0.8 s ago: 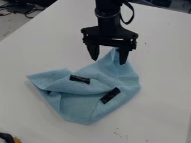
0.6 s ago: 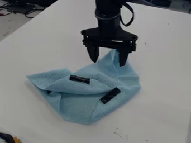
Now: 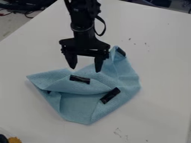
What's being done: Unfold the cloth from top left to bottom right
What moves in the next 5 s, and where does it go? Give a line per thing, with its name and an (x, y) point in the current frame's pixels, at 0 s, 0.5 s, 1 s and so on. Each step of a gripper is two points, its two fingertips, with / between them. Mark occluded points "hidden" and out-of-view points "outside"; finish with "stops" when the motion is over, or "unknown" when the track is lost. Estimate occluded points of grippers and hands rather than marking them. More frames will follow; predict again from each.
light blue cloth with black tape strips: (90, 88) (90, 88) (90, 88) (90, 88) (90, 88) (88, 84) (84, 79) (85, 79) (85, 79) (85, 78) (85, 77)
black robot gripper: (73, 69)/(98, 72) (66, 76)/(88, 79) (65, 78)/(88, 81) (67, 80)/(82, 83) (69, 81)/(75, 83) (71, 63)/(76, 64) (74, 35)/(79, 36) (63, 38)/(67, 38) (52, 41)/(56, 40) (44, 40)/(49, 39) (44, 30)/(51, 30)

